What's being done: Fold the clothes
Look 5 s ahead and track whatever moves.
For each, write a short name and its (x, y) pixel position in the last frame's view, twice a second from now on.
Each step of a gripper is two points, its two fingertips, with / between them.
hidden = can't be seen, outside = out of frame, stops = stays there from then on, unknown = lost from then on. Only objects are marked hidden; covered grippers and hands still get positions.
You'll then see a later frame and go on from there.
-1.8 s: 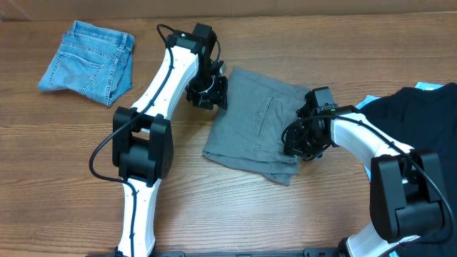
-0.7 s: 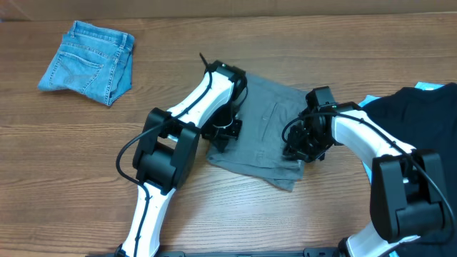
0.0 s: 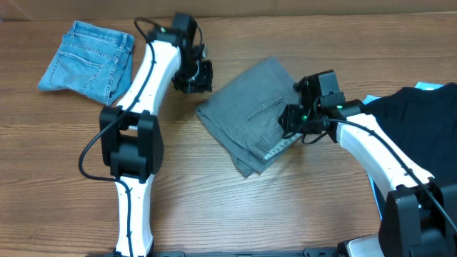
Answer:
folded grey shorts: (255, 116) (255, 116) (255, 116) (255, 116) (256, 115) (249, 115) (223, 99) (124, 41) (104, 70) (99, 74) (99, 74)
robot's left gripper: (205, 90)/(212, 88) (195, 103)/(201, 102) (196, 113)/(221, 109) (203, 135)/(234, 126) (220, 139)/(246, 124) (242, 135)/(246, 133) (206, 102)/(207, 102) (118, 35)/(119, 34) (60, 91)/(79, 65) (46, 96)/(46, 96) (82, 101)/(84, 100)
robot's right gripper: (280, 120)/(288, 121) (285, 125)/(291, 127) (281, 125)/(293, 128) (281, 126)/(293, 128) (281, 126)/(293, 129) (284, 130)/(293, 132) (298, 116)/(308, 119) (299, 118)/(309, 120) (300, 124)/(310, 127) stops

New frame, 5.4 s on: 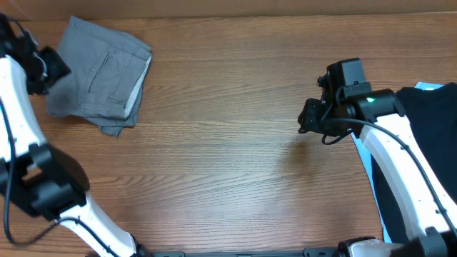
robot's left gripper: (54, 77)/(68, 66) (79, 91)/(131, 87) (98, 94)/(151, 98) (98, 94)/(151, 98) (97, 94)/(150, 98) (97, 94)/(150, 98) (98, 93)/(151, 97) (93, 79)/(147, 83) (82, 85)/(138, 90) (104, 140)/(150, 143) (122, 150)/(161, 152)
robot's right gripper: (300, 119)/(312, 122) (322, 118)/(361, 117) (331, 129)/(371, 125) (354, 100)/(402, 99) (341, 141)/(381, 142) (333, 144)/(370, 145) stops

